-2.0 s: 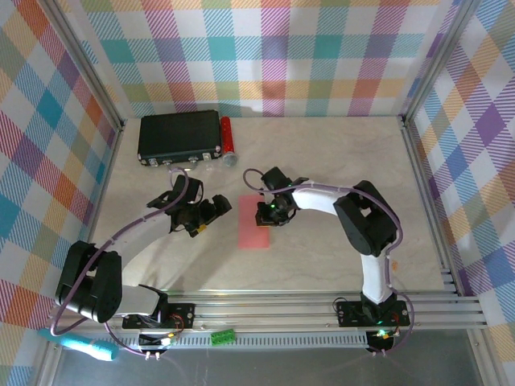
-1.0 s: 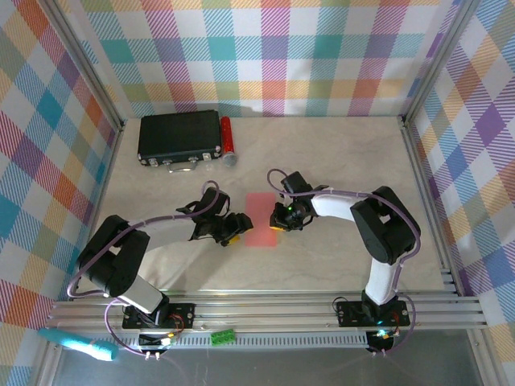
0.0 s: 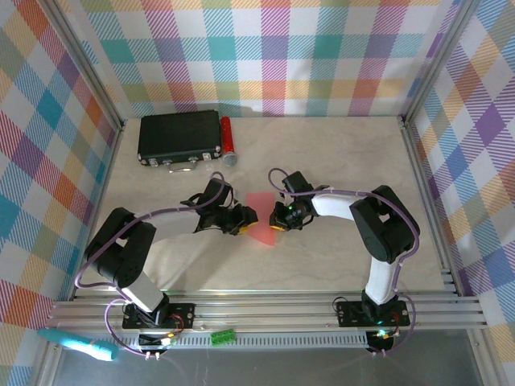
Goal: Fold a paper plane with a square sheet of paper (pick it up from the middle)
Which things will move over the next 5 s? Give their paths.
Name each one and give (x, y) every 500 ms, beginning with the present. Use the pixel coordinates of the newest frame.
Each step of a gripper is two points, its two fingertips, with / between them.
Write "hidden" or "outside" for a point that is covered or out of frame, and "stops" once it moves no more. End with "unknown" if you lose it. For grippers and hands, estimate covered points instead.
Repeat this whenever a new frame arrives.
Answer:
robot's left gripper: (250, 226)/(257, 221) (249, 222)/(253, 219) (250, 221)/(250, 221) (250, 216)/(250, 216) (251, 214)/(251, 214) (250, 216)/(251, 216) (251, 215)/(251, 215) (250, 216)/(250, 216) (250, 216)/(250, 216) (233, 212)/(239, 206) (248, 211)/(251, 208)
robot's right gripper: (271, 226)/(273, 227) (271, 226)/(273, 226) (269, 215)/(280, 218) (270, 215)/(287, 211) (257, 234)/(269, 221) (257, 234)/(267, 222) (257, 230)/(265, 221) (257, 228)/(264, 219) (258, 232)/(262, 227) (259, 234)/(259, 234) (258, 245)/(259, 245)

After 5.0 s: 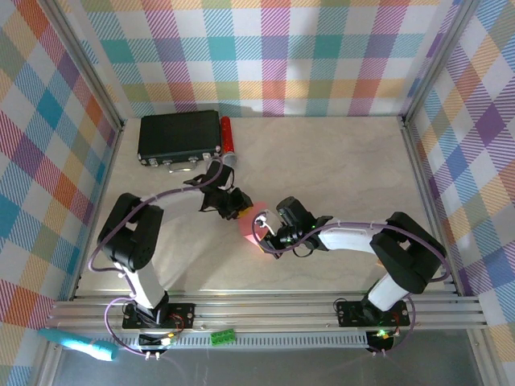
robot's left gripper: (247, 211)/(251, 208) (249, 219)/(251, 217) (250, 219)/(251, 218) (250, 219)/(251, 218) (250, 219)/(251, 218) (250, 216)/(253, 215) (245, 213)/(247, 212) (256, 228)/(257, 228) (255, 233)/(255, 233) stops
robot's right gripper: (258, 245)/(259, 245) (263, 243)/(263, 242) (266, 241)/(267, 241) (267, 241)/(268, 241) (267, 241)/(268, 241) (267, 241)/(267, 240) (266, 240)/(266, 240) (265, 239)/(265, 239) (265, 239)/(265, 239) (264, 239)/(266, 238) (266, 235)/(274, 231)

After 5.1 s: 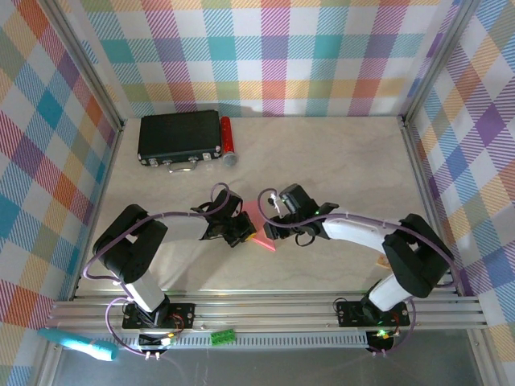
robot's left gripper: (254, 234)/(254, 234) (254, 234)/(255, 233) (252, 233)/(255, 231) (251, 236)/(253, 234) (250, 237)/(252, 235) (253, 230)/(254, 229) (256, 233)/(256, 233) (252, 236)/(252, 236) (234, 231)/(235, 231) (230, 218)/(231, 218) (249, 230)/(250, 230)
robot's right gripper: (266, 230)/(275, 227) (266, 239)/(268, 238) (262, 242)/(263, 242) (262, 243)/(263, 243) (261, 244)/(262, 244) (261, 244)/(262, 244) (260, 243)/(261, 243) (261, 243)/(261, 243) (261, 243)/(262, 243) stops

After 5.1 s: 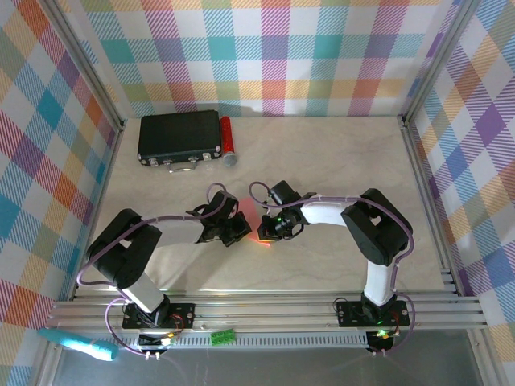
robot's left gripper: (249, 232)/(249, 232) (249, 231)/(249, 231) (249, 231)/(249, 231) (248, 232)/(248, 232) (251, 222)/(255, 220) (225, 226)/(231, 219) (224, 229)/(231, 221) (228, 231)/(234, 224) (231, 230)/(235, 224) (232, 231)/(236, 226) (234, 227)/(238, 222)
robot's right gripper: (260, 239)/(261, 239) (258, 240)/(259, 240) (257, 241)/(258, 241) (271, 249)/(271, 249) (271, 238)/(274, 238) (264, 228)/(267, 229) (256, 233)/(260, 234) (253, 225)/(257, 226) stops

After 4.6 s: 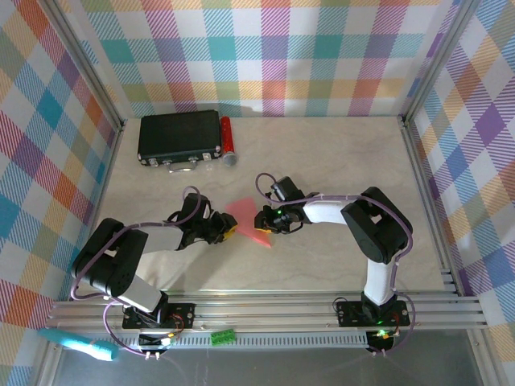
robot's left gripper: (233, 229)/(237, 225) (232, 228)/(236, 223) (231, 227)/(234, 224) (233, 227)/(236, 224) (241, 222)/(244, 218) (240, 225)/(245, 221) (240, 226)/(240, 226) (240, 217)/(240, 217) (244, 216)/(244, 216) stops
robot's right gripper: (255, 227)/(260, 229) (255, 227)/(260, 229) (256, 227)/(260, 228) (255, 227)/(260, 229) (256, 227)/(260, 229) (256, 226)/(261, 228) (258, 224)/(263, 225) (262, 219)/(274, 216) (256, 236)/(265, 230) stops

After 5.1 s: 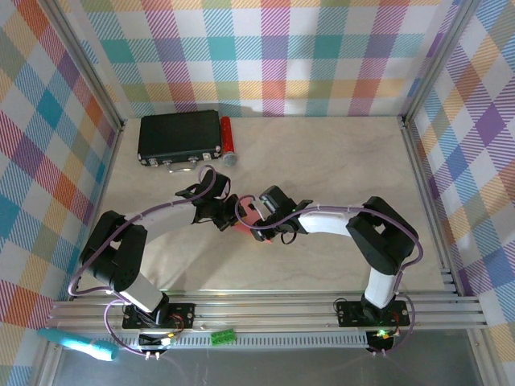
robot's left gripper: (245, 217)/(245, 217) (245, 218)/(245, 218) (232, 217)/(237, 213) (219, 220)/(224, 214) (233, 227)/(236, 225) (238, 227)/(239, 226) (238, 228)/(239, 227) (238, 228)/(238, 227) (237, 227)/(237, 226) (238, 223)/(240, 221) (245, 229)/(250, 223)
robot's right gripper: (254, 233)/(261, 228) (255, 232)/(260, 229) (255, 235)/(258, 233) (252, 236)/(256, 234) (253, 236)/(257, 234) (254, 237)/(259, 234) (254, 237)/(259, 235) (255, 238)/(258, 236) (254, 240)/(256, 240) (255, 238)/(256, 238) (255, 235)/(256, 235)

